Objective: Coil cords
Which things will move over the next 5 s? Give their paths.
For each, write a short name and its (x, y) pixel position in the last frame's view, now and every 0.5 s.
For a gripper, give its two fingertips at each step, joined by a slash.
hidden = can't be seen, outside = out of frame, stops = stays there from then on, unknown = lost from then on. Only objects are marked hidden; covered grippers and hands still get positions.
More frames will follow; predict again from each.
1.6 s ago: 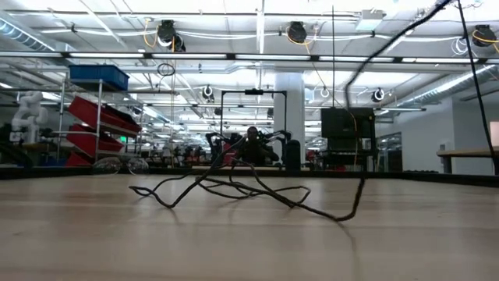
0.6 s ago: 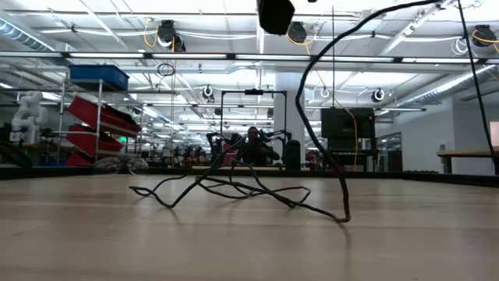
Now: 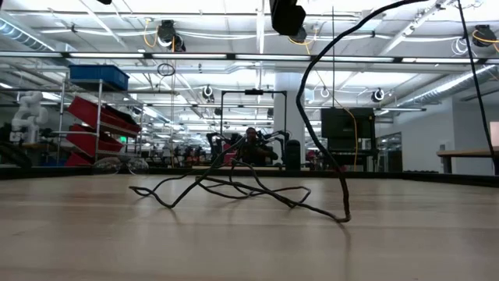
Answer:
black cord: (271, 162) (258, 165) (246, 168) (238, 168) (232, 170) (233, 172) (232, 175) (234, 174) (236, 169) (248, 163) (277, 161)
black round spool: hidden hidden hidden hidden hidden hidden hidden (329, 0) (323, 5) (321, 13) (329, 8)
left gripper: (105, 2)/(290, 32) outside outside outside outside outside outside outside (163, 8)/(257, 11) (161, 4)/(249, 14) (155, 9)/(261, 17)

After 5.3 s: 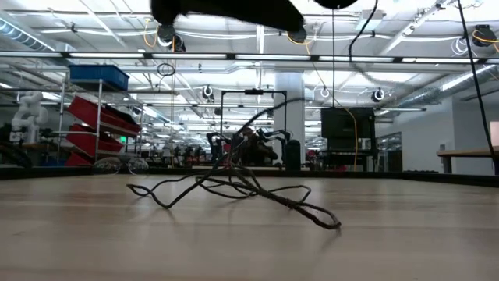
black cord: (277, 155) (285, 147) (257, 146) (230, 144) (204, 138) (196, 137) (185, 138) (191, 152) (199, 160) (204, 158) (206, 158)
black round spool: (336, 0) hidden hidden hidden hidden hidden (334, 0) (329, 1) (306, 6) (299, 4) (302, 3)
left gripper: (165, 23)/(296, 28) (312, 87)/(349, 86) (274, 87)/(296, 84) (237, 87)/(243, 82) (178, 49)/(184, 45) outside outside outside outside outside outside

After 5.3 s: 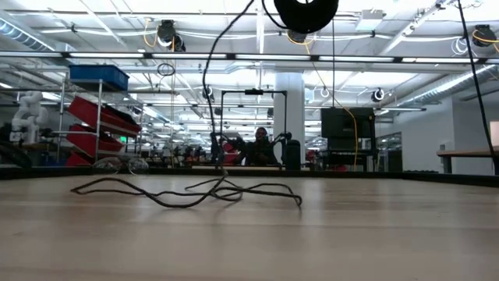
black cord: (204, 158) (203, 160) (197, 159) (191, 157) (189, 157) (197, 161) (198, 165) (187, 165) (181, 170) (141, 173) (125, 172)
black round spool: (306, 2) (302, 2) (295, 1) (288, 0) (276, 0) (265, 0) hidden hidden hidden hidden hidden

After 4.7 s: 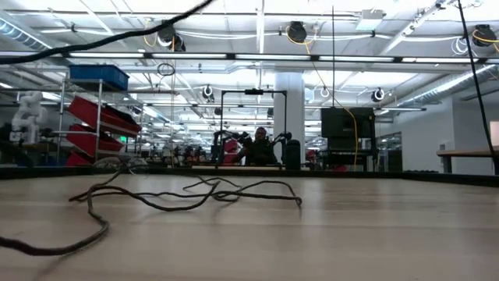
black cord: (125, 173) (127, 170) (133, 166) (141, 160) (146, 159) (149, 161) (156, 163) (176, 164) (187, 165) (197, 164) (200, 163)

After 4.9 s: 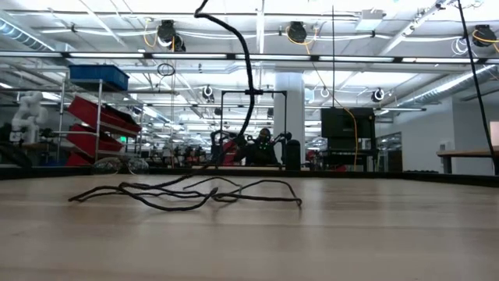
black cord: (199, 162) (207, 164) (209, 162) (209, 163) (209, 164) (215, 163) (220, 159) (207, 161) (198, 165) (204, 165) (210, 167)

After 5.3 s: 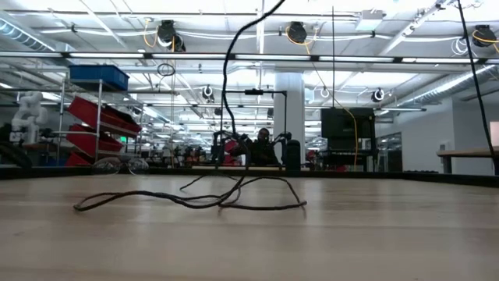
black cord: (212, 168) (218, 162) (217, 162) (221, 166) (226, 169) (238, 175) (269, 187) (269, 192) (269, 194) (269, 195) (269, 190)

